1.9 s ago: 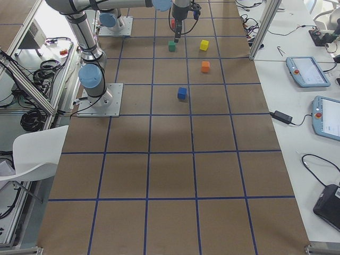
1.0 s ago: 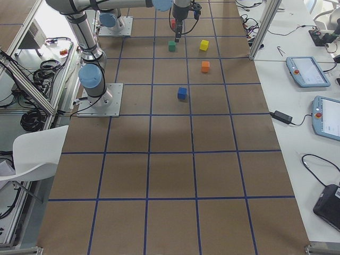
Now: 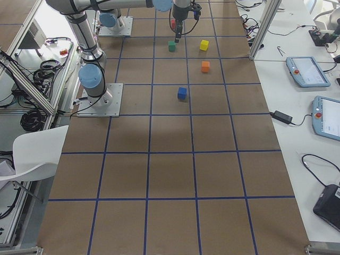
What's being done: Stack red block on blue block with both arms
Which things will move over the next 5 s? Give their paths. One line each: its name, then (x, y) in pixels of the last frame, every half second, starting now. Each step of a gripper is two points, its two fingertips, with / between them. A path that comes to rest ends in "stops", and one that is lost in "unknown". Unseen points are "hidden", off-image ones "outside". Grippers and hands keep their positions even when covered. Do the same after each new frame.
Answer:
robot's left gripper: outside/(179, 2) outside/(179, 1) outside/(178, 1) outside/(178, 1) outside/(176, 3) outside/(176, 5) (173, 6)/(175, 13) (173, 10)/(175, 17) (174, 15)/(175, 22) (173, 18)/(174, 25) (172, 21)/(173, 27)

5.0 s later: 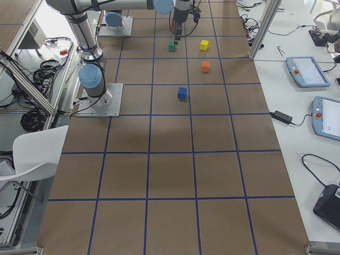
red block: (175, 24) hidden hidden (188, 24) (187, 31) (185, 41) (184, 50) (183, 52) (183, 54) stops
robot's left gripper: (172, 21)/(173, 27) (174, 17)/(175, 22) (181, 11)/(181, 16) (184, 19)/(185, 23) (185, 30)/(185, 34) (184, 42)/(185, 46) (182, 48)/(182, 52) (181, 51)/(181, 56) (184, 43)/(185, 50) (190, 26)/(192, 33) (190, 8)/(191, 17)

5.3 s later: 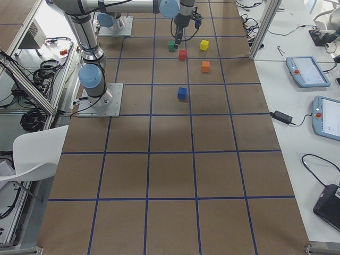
robot's left gripper: (186, 2)/(187, 11) outside/(181, 7) (181, 1)/(181, 8) stops
robot's right gripper: (176, 39)/(175, 49) (178, 40)/(177, 49) (180, 41)/(179, 50) (183, 43)/(181, 51) (185, 45)/(183, 53) (186, 44)/(183, 53) (186, 46)/(182, 55) (185, 49)/(181, 57) (184, 50)/(180, 58) (183, 51)/(181, 56) (185, 46)/(183, 52)

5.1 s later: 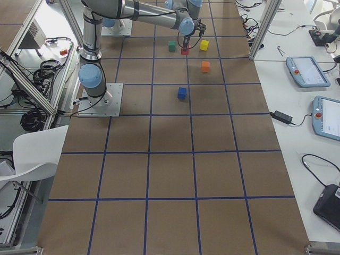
red block: (185, 50) (187, 58) (189, 67) (187, 74) (186, 79) (185, 82) (184, 85) stops
robot's right gripper: (185, 46)/(184, 52) (187, 51)/(186, 57) (190, 63)/(189, 68) (187, 71)/(186, 77) (187, 75)/(186, 82) (186, 80)/(184, 86) (185, 81)/(184, 87) stops

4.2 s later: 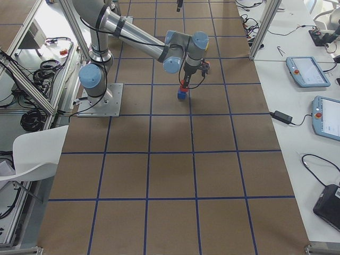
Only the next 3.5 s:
robot's left gripper: (177, 5)/(177, 12) (177, 5)/(177, 12) (177, 5)/(177, 12) (177, 5)/(177, 12) (179, 3)/(179, 10) outside/(174, 5) outside/(171, 1) outside/(175, 2)
robot's right gripper: (185, 82)/(184, 89) (184, 83)/(183, 89) (184, 82)/(183, 90) (188, 74)/(186, 84) (188, 54)/(187, 64) (184, 43)/(184, 53) (179, 38)/(178, 48) (175, 36)/(174, 46)

